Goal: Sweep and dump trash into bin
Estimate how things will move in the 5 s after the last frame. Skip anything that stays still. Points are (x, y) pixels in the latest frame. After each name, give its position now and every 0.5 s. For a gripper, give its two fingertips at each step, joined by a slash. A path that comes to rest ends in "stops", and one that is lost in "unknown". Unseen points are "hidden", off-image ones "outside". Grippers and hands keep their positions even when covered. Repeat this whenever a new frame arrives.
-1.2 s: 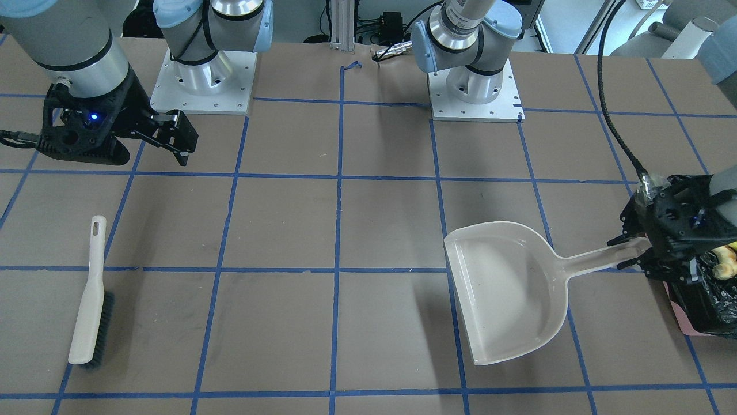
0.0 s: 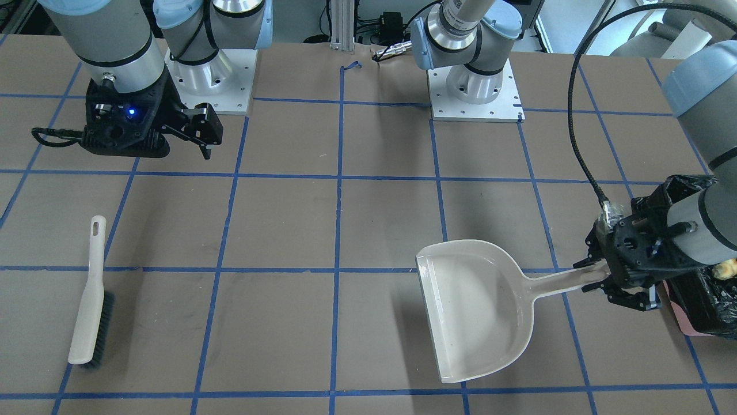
white plastic dustpan: (486, 305) (477, 317) (468, 330) (467, 338) (473, 341) stops
robot's left gripper: (581, 288)/(574, 268) (565, 302)/(558, 283) (557, 317)/(550, 298) (558, 327)/(552, 307) (562, 338)/(557, 318) stops

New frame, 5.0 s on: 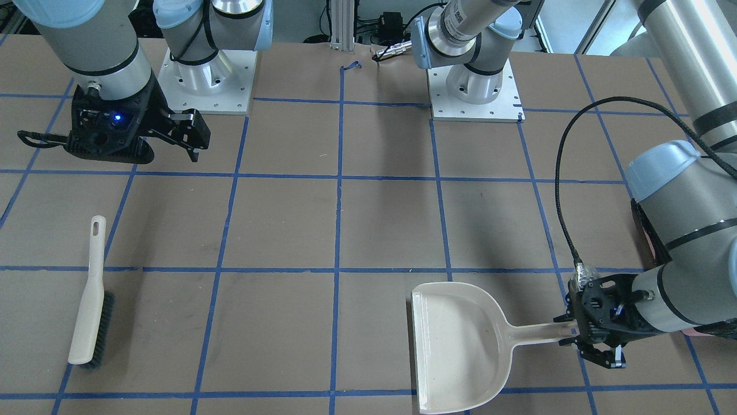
robot's left gripper: (558, 342)/(553, 323) (562, 339)/(558, 320) (558, 334)/(555, 315) (555, 335)/(551, 317) (553, 336)/(548, 314) (560, 344)/(548, 303) (559, 317)/(533, 269) (563, 246)/(523, 206) (540, 190)/(489, 163) (511, 146)/(459, 133) (512, 133)/(460, 128)

